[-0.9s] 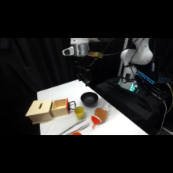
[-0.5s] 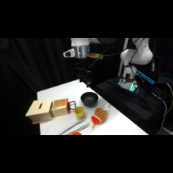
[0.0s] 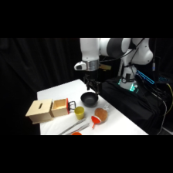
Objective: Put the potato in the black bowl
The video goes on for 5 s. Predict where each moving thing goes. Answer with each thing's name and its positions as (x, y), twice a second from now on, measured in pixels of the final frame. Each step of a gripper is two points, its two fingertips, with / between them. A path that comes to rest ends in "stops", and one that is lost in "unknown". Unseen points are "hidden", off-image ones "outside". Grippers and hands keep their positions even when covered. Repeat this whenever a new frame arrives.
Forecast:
brown plush potato with red hat: (100, 116) (100, 116) (99, 116) (99, 116) (98, 117) (97, 117) (94, 110) (90, 100) (87, 94) stops
black robot gripper: (88, 90)/(96, 96) (92, 96)/(102, 104) (94, 102)/(104, 111) (96, 109)/(105, 117) (97, 112)/(104, 118) (97, 113)/(102, 117) (93, 106)/(98, 111) (89, 97)/(93, 101) (86, 91)/(89, 95) stops

